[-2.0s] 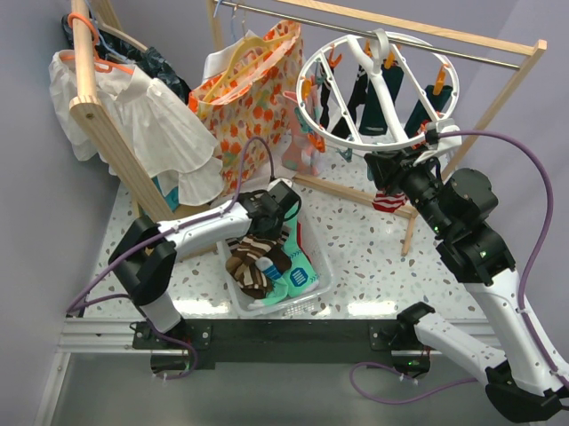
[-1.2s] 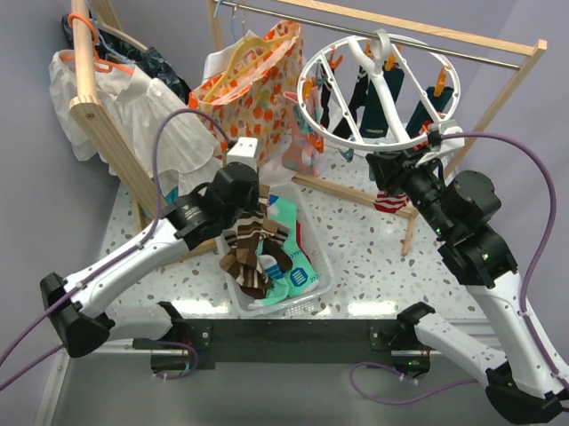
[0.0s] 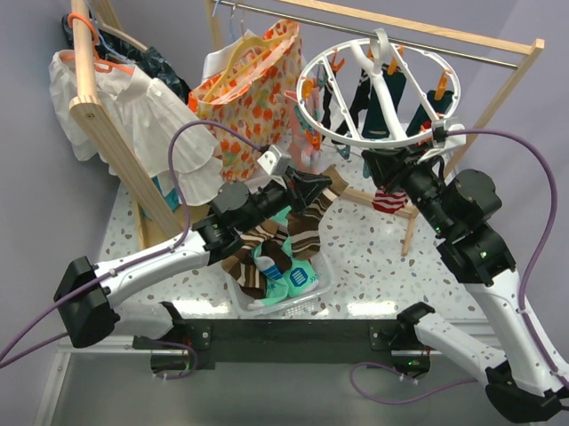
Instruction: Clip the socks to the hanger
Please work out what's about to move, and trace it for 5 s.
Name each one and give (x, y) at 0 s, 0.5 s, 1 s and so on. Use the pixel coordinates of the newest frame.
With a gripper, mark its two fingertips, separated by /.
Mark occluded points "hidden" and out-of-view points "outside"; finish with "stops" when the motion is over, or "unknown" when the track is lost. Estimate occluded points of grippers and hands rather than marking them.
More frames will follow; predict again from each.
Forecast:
brown striped sock: (313, 214) (323, 212) (325, 208) (326, 205) (336, 202) (357, 198) (379, 195) (382, 191) (382, 188) (377, 201) (374, 192)
robot's left gripper: (330, 179)/(330, 179) (341, 179)/(341, 179) (342, 174)/(342, 174) (347, 166)/(347, 166) (348, 165)/(348, 165) (340, 158)/(352, 169) (317, 150)/(342, 173) (337, 161)/(361, 186) (351, 142)/(376, 164) (360, 142)/(374, 154) (360, 146)/(369, 154)
robot's right gripper: (365, 151)/(372, 149) (355, 150)/(361, 149) (353, 150)/(358, 149) (352, 150)/(358, 149) (356, 151)/(366, 149) (362, 154)/(379, 152) (388, 149)/(411, 149) (390, 151)/(414, 150) (391, 153)/(416, 151) (393, 156)/(418, 154) (384, 164)/(408, 153)

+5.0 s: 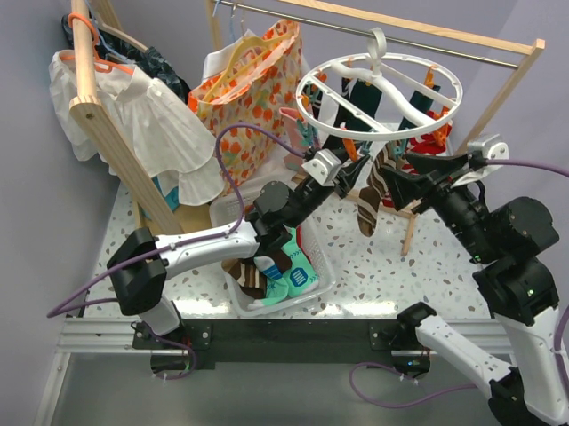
brown striped sock: (373, 192) (379, 204) (365, 200) (360, 203) (367, 202) (366, 202) (363, 203) (368, 205) (369, 202) (375, 201) (371, 196)
robot's left gripper: (360, 147)/(369, 155) (359, 147)/(368, 155) (342, 168)/(362, 189) (343, 161)/(363, 180) (346, 144)/(366, 162) (353, 144)/(368, 157) (358, 148)/(363, 152) (357, 150)/(362, 154) (357, 158)/(362, 162) stops
robot's right gripper: (379, 165)/(403, 152) (350, 162)/(370, 149) (351, 161)/(371, 148) (353, 159)/(375, 147) (355, 159)/(376, 146) (356, 159)/(377, 147) (356, 158)/(378, 145) (349, 156)/(366, 144) (347, 157)/(365, 149) (357, 152)/(376, 145) (350, 145)/(366, 140)

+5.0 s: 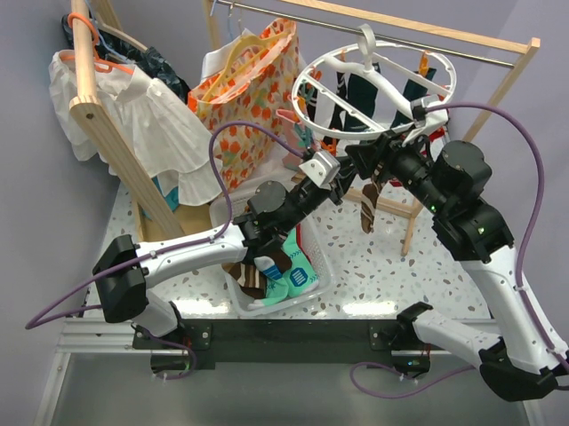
brown striped sock: (248, 248) (248, 248) (248, 248) (248, 248) (248, 248) (247, 248) (242, 215) (276, 197) (315, 211) (322, 203) (327, 204)
robot's left gripper: (360, 158)/(365, 162) (359, 159)/(366, 166) (314, 178)/(337, 192) (266, 207)/(284, 211) (260, 227)/(273, 231) (264, 230)/(264, 230) (254, 174)/(254, 174) (285, 138)/(285, 138) (341, 177)/(341, 177) (348, 172)/(348, 172) (355, 174)/(355, 174)

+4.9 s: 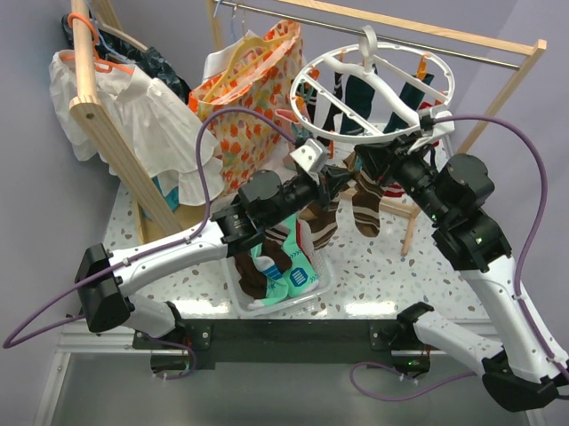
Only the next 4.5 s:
brown striped sock: (367, 199) (371, 200) (372, 198) (371, 199) (376, 196) (373, 198) (375, 195) (378, 194) (369, 197) (351, 196)
brown striped sock: (326, 202) (332, 210) (333, 210) (336, 213) (340, 207) (342, 210) (343, 211) (356, 194) (342, 198) (331, 186)
robot's left gripper: (353, 172)/(353, 172) (360, 180)/(360, 180) (360, 179)/(360, 179) (364, 182)/(364, 182) (363, 177)/(363, 177) (367, 174)/(367, 174) (368, 174)/(368, 174) (359, 161)/(379, 181) (280, 168)/(315, 192) (208, 214)/(243, 226)
robot's right gripper: (359, 145)/(363, 144) (361, 145)/(365, 144) (364, 145)/(367, 144) (364, 145)/(367, 144) (368, 145)/(371, 144) (367, 144)/(370, 143) (359, 145)/(375, 144) (365, 151)/(398, 147) (419, 181)/(461, 173) (441, 220)/(486, 216)

